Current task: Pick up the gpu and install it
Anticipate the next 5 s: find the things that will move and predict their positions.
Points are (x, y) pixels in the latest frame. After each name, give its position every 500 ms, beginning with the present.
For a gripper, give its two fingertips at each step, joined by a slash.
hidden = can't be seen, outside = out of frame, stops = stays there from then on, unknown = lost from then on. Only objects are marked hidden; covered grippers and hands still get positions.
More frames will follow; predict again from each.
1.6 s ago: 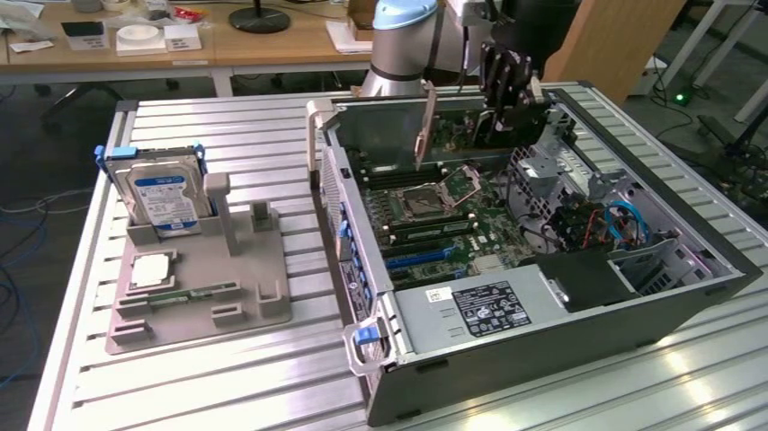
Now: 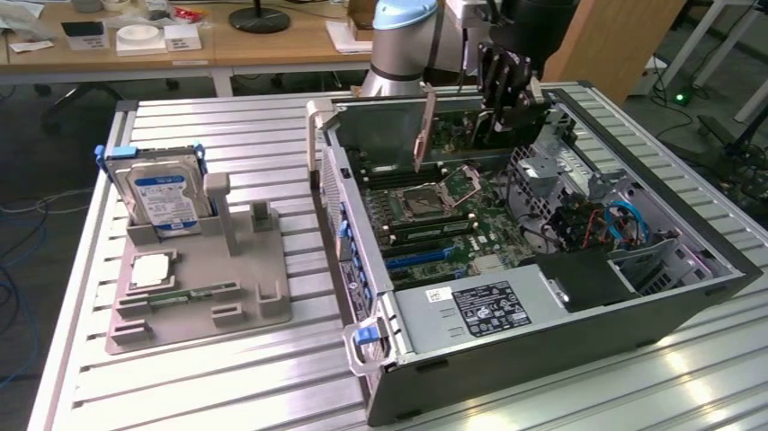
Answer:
graphics card: (482, 129) (482, 129) (479, 131) (474, 134) (476, 141) (473, 146) (470, 150) (467, 154) (465, 160) (463, 166) (462, 168)
gripper: (485, 132)/(491, 141) (485, 132)/(491, 142) (484, 133)/(490, 143) (478, 136)/(484, 146) (480, 143)/(486, 152) (478, 148)/(484, 157) (473, 152)/(478, 162) (470, 157)/(475, 167) (468, 163)/(473, 173) stops

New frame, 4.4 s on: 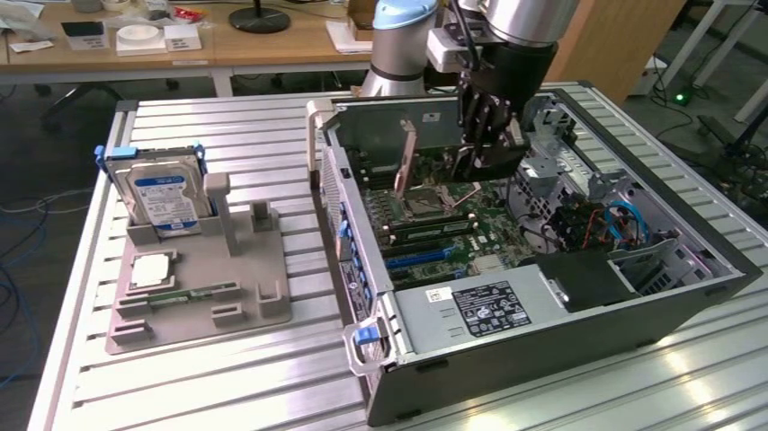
graphics card: (463, 165) (462, 168) (460, 171) (454, 178) (449, 184) (445, 190) (442, 196) (438, 201) (436, 206) (434, 209) (433, 212)
gripper: (465, 166)/(471, 176) (465, 167)/(471, 177) (462, 172)/(468, 182) (454, 178)/(459, 188) (455, 185)/(460, 195) (448, 190)/(453, 201) (446, 196)/(451, 206) (442, 201)/(446, 211) (442, 208)/(447, 218) (439, 213)/(443, 223) (437, 215)/(442, 225)

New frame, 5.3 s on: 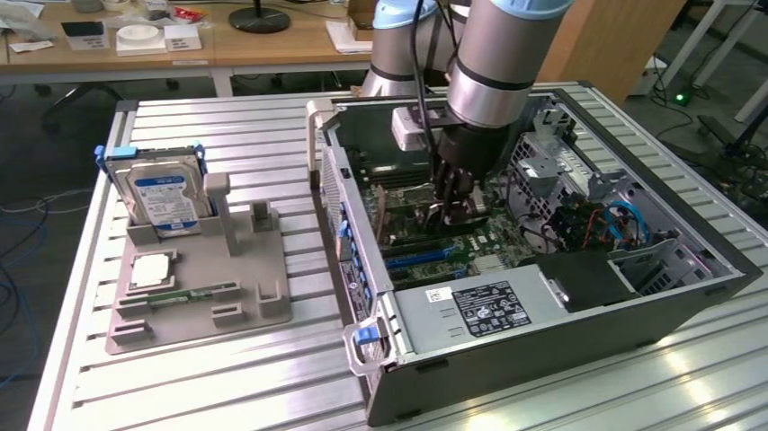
graphics card: (433, 214) (431, 219) (429, 223) (427, 227) (426, 230) (425, 232) (424, 234) stops
gripper: (438, 218)/(443, 228) (437, 223)/(442, 233) (435, 227)/(439, 238) (433, 232)/(437, 242) (430, 233)/(434, 243) (430, 235)/(434, 246) (429, 236)/(433, 247) (426, 238)/(430, 248) stops

